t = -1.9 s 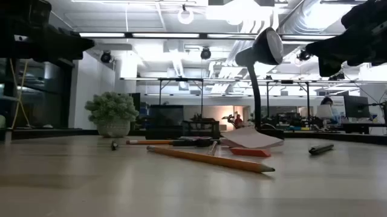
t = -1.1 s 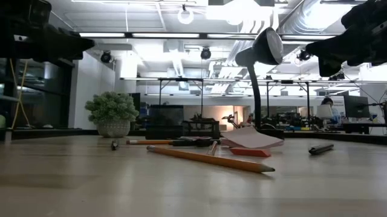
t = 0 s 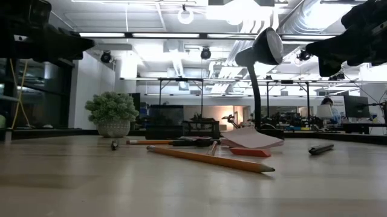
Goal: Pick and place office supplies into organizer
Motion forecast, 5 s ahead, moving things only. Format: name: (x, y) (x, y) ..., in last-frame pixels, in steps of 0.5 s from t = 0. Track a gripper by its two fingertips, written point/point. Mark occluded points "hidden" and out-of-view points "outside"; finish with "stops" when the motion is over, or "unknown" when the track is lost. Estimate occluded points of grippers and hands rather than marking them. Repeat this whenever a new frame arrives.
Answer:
robot's left gripper: (91, 43)/(91, 43) (91, 43)/(91, 43) (91, 43)/(91, 43) (91, 43)/(91, 43) (91, 43)/(91, 43) (91, 43)/(91, 43) (93, 44)/(93, 44) (93, 5)/(93, 5) outside outside outside
robot's right gripper: (308, 49)/(307, 49) (308, 49)/(307, 49) (308, 49)/(307, 49) (308, 49)/(307, 49) (308, 49)/(307, 49) (308, 48)/(308, 49) (315, 36)/(315, 36) (304, 12)/(304, 12) (292, 2)/(291, 7) (284, 31)/(285, 47) (275, 56)/(279, 72)

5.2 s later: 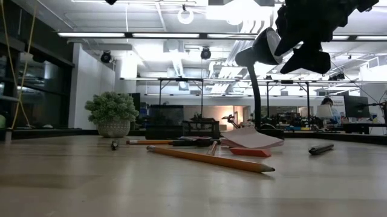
pink sticky note pad: (252, 138) (252, 138) (252, 138) (252, 138) (252, 138) (252, 138) (252, 138) (252, 138) (252, 138) (258, 141) (253, 130)
robot's left gripper: outside (142, 13)/(141, 3) (144, 28)/(140, 16) (146, 38)/(141, 29) (129, 33)/(121, 19) (104, 37)/(92, 24) (107, 21)/(96, 11) (114, 15)/(106, 6) (114, 17)/(106, 8) (107, 21)/(100, 13) (111, 22)/(104, 15)
robot's right gripper: (275, 55)/(280, 72) (274, 82)/(280, 101) (257, 109)/(266, 126) (248, 118)/(254, 133) (247, 103)/(238, 113) (252, 127)/(239, 134) (247, 124)/(231, 132) (251, 135)/(234, 144) (251, 136)/(238, 144) (246, 139)/(245, 140) (242, 121)/(242, 121)

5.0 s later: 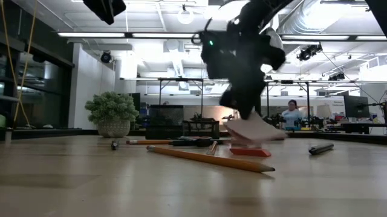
pink sticky note pad: (253, 130) (212, 96) (207, 103) (202, 109) (199, 115) (198, 118) (198, 118) (198, 119) (199, 124) (201, 130) (201, 131)
robot's left gripper: (111, 22)/(104, 15) (108, 21)/(101, 15) (113, 14)/(106, 8) (113, 14)/(106, 7) (113, 15)/(106, 8) (113, 15)/(106, 8) (113, 15)/(106, 8) (113, 15)/(106, 8) (113, 15)/(106, 8) (115, 15)/(108, 10) (113, 9)/(105, 5)
robot's right gripper: (242, 121)/(242, 121) (209, 88)/(209, 88) (205, 91)/(205, 91) (203, 96)/(203, 96) (200, 105)/(200, 105) (200, 112)/(200, 112) (200, 113)/(200, 113) (200, 115)/(200, 115) (201, 122)/(201, 122) (199, 107)/(201, 106) (189, 60)/(195, 63)

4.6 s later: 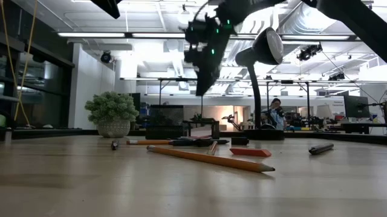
robot's left gripper: (117, 16)/(110, 11) (108, 7)/(100, 2) outside outside outside outside outside outside (71, 14)/(61, 11) (82, 12)/(75, 10) (87, 10)/(80, 9)
robot's right gripper: (196, 96)/(199, 97) (186, 55)/(192, 59) (171, 30)/(183, 39) (164, 7)/(183, 24) (163, 3)/(187, 23) (191, 18)/(215, 32) (208, 32)/(219, 41) (223, 82)/(226, 87) (273, 84)/(269, 92) (312, 84)/(327, 86) (320, 113)/(341, 114)

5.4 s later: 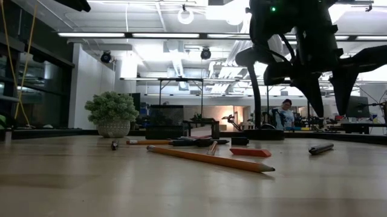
black pen: (321, 149) (321, 149) (309, 148) (298, 147) (291, 147) (296, 147) (306, 146) (310, 143) (304, 140) (305, 148) (305, 148)
robot's left gripper: (89, 10)/(82, 9) (94, 4)/(89, 4) stops
robot's right gripper: (325, 119)/(344, 117) (332, 143)/(350, 141) (316, 147)/(333, 147) (301, 143)/(317, 144) (289, 138)/(305, 139) (290, 146)/(305, 148) (289, 149)/(301, 150) (285, 147)/(286, 147) (281, 145)/(281, 145) (274, 132)/(274, 132) (276, 134)/(289, 136)

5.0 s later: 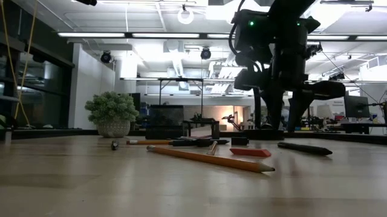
black pen: (305, 148) (304, 148) (304, 148) (294, 143) (253, 117) (205, 81) (185, 65) (175, 86) (171, 96) (167, 105) (164, 113)
robot's right gripper: (276, 134)/(289, 136) (279, 151)/(293, 152) (283, 154)/(286, 154) (273, 146)/(276, 146) (243, 124)/(246, 125) (195, 68)/(197, 69) (179, 48)/(181, 49) (173, 71)/(174, 72) (166, 85)/(167, 85) (164, 92)/(166, 92) (159, 87)/(164, 89)

